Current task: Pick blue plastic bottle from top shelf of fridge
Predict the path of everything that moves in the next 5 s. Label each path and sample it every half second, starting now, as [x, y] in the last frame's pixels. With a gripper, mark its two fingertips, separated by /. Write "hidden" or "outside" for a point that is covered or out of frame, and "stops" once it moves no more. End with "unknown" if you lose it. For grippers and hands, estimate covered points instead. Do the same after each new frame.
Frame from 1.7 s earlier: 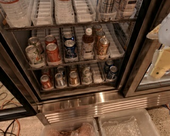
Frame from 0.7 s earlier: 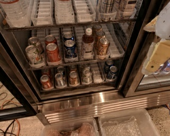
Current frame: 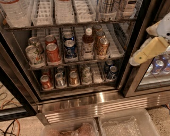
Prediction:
robot gripper with yellow fingers: [131, 63]/[146, 29] [125, 55]/[150, 28] [123, 51]/[152, 27] [121, 49]/[153, 27] [115, 46]/[154, 29] [112, 36]/[153, 21] [112, 31]/[155, 18] [117, 27]/[162, 17] [128, 21]/[168, 15] [132, 17]/[169, 13] [120, 21]/[169, 15]

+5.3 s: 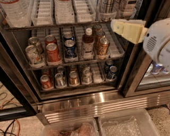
robot gripper with yellow fingers: [112, 24]/[169, 16] [98, 32]/[156, 23] [95, 39]/[149, 30] [97, 39]/[151, 32] [96, 37]/[148, 30] [93, 35]/[142, 27] [92, 33]/[139, 25] [89, 26]/[137, 18] [89, 24]/[136, 14] [90, 23]/[136, 13] [92, 23]/[138, 12]

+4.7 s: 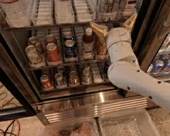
robot gripper with yellow fingers: [91, 23]/[136, 12] [93, 22]/[139, 12] [96, 22]/[143, 12] [97, 19]/[145, 11] [101, 11]/[140, 7] [105, 10]/[140, 6] [106, 9]/[139, 5] [106, 9]/[140, 5] [109, 9]/[139, 5] [113, 8]/[138, 6] [118, 7]/[142, 5]

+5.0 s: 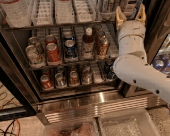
robot gripper with yellow fingers: [118, 7]/[142, 5] [117, 7]/[142, 5] [117, 6]/[141, 3] [118, 2]/[141, 1] [117, 0]/[141, 0] [117, 0]/[142, 0] [117, 0]/[143, 0] [119, 0]/[140, 0] stops

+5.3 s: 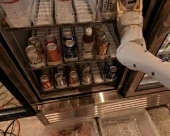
blue-labelled plastic tea bottle: [127, 5] [127, 4] [127, 4] [129, 1] [128, 0] [129, 1] [134, 2] [136, 5] [129, 10] [120, 13] [116, 15]
slim silver can: [109, 6] [109, 6] [109, 6] [108, 6] [106, 6] [104, 6] stops
robot gripper with yellow fingers: [119, 0]/[139, 0] [119, 0]/[139, 0] [118, 0]/[138, 0] [117, 0]/[138, 0] [115, 0]/[138, 0] [116, 0]/[139, 0] [124, 1]/[146, 0] [126, 7]/[148, 0] [119, 16]/[141, 2] [111, 21]/[132, 7] [107, 21]/[128, 10]

